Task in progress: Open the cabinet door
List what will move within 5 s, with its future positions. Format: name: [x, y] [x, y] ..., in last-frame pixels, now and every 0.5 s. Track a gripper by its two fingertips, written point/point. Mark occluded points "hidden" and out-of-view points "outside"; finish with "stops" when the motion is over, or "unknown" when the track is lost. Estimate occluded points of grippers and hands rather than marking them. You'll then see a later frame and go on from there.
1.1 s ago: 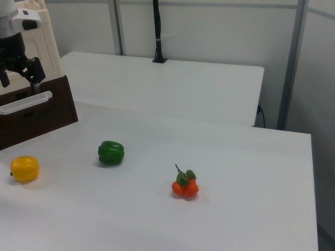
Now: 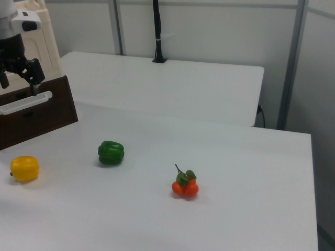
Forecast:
cream cabinet door: [15, 58] [15, 58] [15, 58] [15, 58] [15, 58] [15, 58] [16, 58] [18, 59] [20, 61] [24, 62] [44, 63]
gripper: [36, 95]/[8, 88] [39, 92]/[6, 91] [12, 78]/outside outside outside outside outside outside outside [4, 79]/outside [48, 82]/[47, 82]

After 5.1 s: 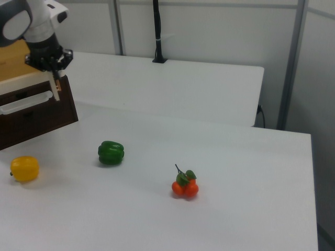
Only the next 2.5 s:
cream cabinet door: [49, 63] [55, 61] [60, 60] [58, 61] stops
gripper: [59, 78]/[58, 78] [82, 71]/[81, 71] [98, 67]/[92, 67] [85, 82]/[54, 78] [35, 97]/[7, 86] [37, 95]/[8, 86]

